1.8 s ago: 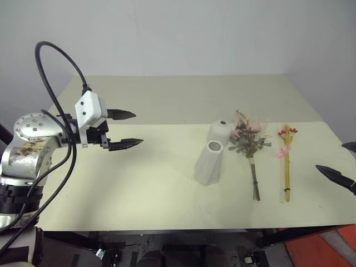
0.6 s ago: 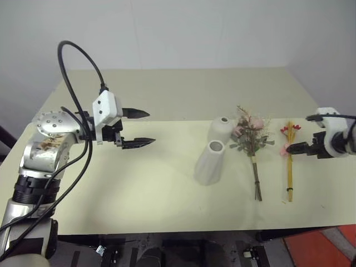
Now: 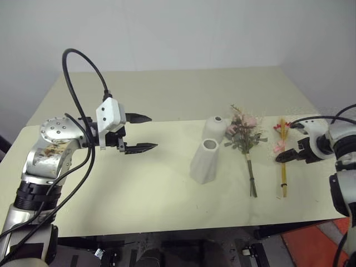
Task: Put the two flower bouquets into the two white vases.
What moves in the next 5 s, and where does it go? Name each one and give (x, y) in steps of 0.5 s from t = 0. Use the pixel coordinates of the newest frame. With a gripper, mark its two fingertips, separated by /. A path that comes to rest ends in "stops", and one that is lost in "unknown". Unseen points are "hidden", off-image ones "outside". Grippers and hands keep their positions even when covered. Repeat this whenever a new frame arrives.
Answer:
yellow wheat bouquet: (283, 152) (279, 154) (267, 116) (254, 77) (245, 46) (245, 50) (244, 56) (248, 55) (250, 51) (246, 54) (239, 58)
pink rose bouquet: (246, 142) (245, 142) (242, 142) (238, 141) stops
left gripper: (152, 120)/(158, 145) (151, 119)/(157, 144) (148, 120)/(154, 145) (144, 121)/(151, 146) (141, 121)/(148, 146) stops
right gripper: (279, 157)/(275, 160) (281, 159)/(280, 161) (263, 127)/(261, 128) (245, 94)/(243, 95) (231, 68)/(229, 68) (231, 73)/(228, 73) (230, 79)/(227, 80) (233, 79)/(230, 80) (234, 76)/(231, 76) (231, 78)/(228, 78) (226, 82)/(223, 83)

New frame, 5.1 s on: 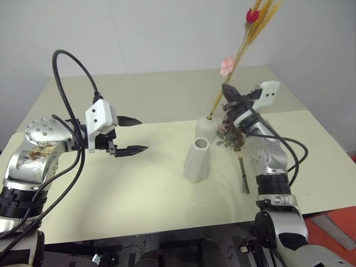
yellow wheat bouquet: (238, 58) (236, 58) (234, 58) (233, 57) (230, 60) (220, 77) (218, 81) (218, 81) (219, 81) (220, 81) (216, 81)
pink rose bouquet: (236, 141) (236, 141) (236, 141) (236, 141) (236, 141) (236, 141) (238, 142) (240, 142) (249, 134) (274, 111) (307, 60)
left gripper: (142, 123)/(149, 147) (142, 123)/(148, 148) (141, 124)/(148, 148) (141, 124)/(148, 148) (141, 124)/(148, 148) (141, 124)/(148, 148) (144, 124)/(151, 148) (149, 126)/(155, 150) (150, 130)/(156, 154) (149, 129)/(155, 153) (146, 126)/(152, 149)
right gripper: (225, 83)/(222, 84) (223, 85)/(221, 85) (222, 86)/(219, 86) (220, 87)/(217, 87) (219, 90)/(216, 90) (217, 94)/(210, 96) (249, 110)/(232, 116) (251, 139)/(240, 144) (246, 149)/(243, 151) (274, 128)/(271, 130) (278, 93)/(274, 93)

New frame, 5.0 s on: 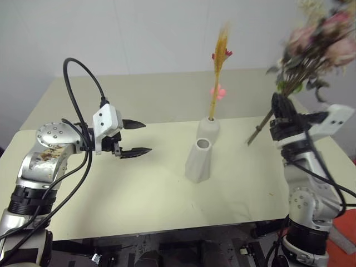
pink rose bouquet: (307, 60) (274, 22) (259, 47) (257, 54) (253, 60) (244, 68) (234, 75) (213, 105) (203, 112) stops
left gripper: (146, 126)/(152, 149) (147, 125)/(152, 149) (145, 127)/(151, 151) (145, 126)/(151, 150) (145, 125)/(151, 149) (145, 124)/(151, 148) (145, 123)/(151, 147) (145, 123)/(151, 147) (135, 123)/(142, 147) (119, 124)/(128, 148) (96, 128)/(107, 153)
right gripper: (278, 93)/(274, 93) (245, 50)/(241, 51) (227, 81)/(223, 81) (227, 87)/(223, 88) (225, 94)/(221, 95) (217, 104)/(213, 104) (211, 109)/(207, 109) (212, 124)/(195, 129) (251, 136)/(232, 153) (309, 142)/(292, 165) (313, 142)/(301, 165)

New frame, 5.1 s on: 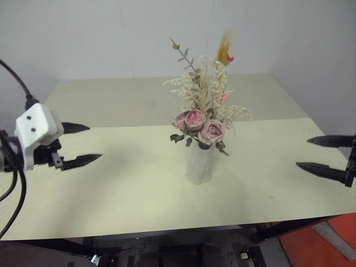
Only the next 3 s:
left gripper: (90, 129)/(102, 155) (79, 135)/(93, 163) (87, 131)/(102, 158) (94, 124)/(109, 150) (115, 120)/(125, 145) (124, 116)/(127, 140) (128, 105)/(129, 127)
right gripper: (306, 141)/(295, 163) (287, 139)/(279, 161) (291, 135)/(282, 157) (299, 129)/(288, 152) (320, 144)/(305, 168) (335, 147)/(315, 173) (341, 140)/(320, 165)

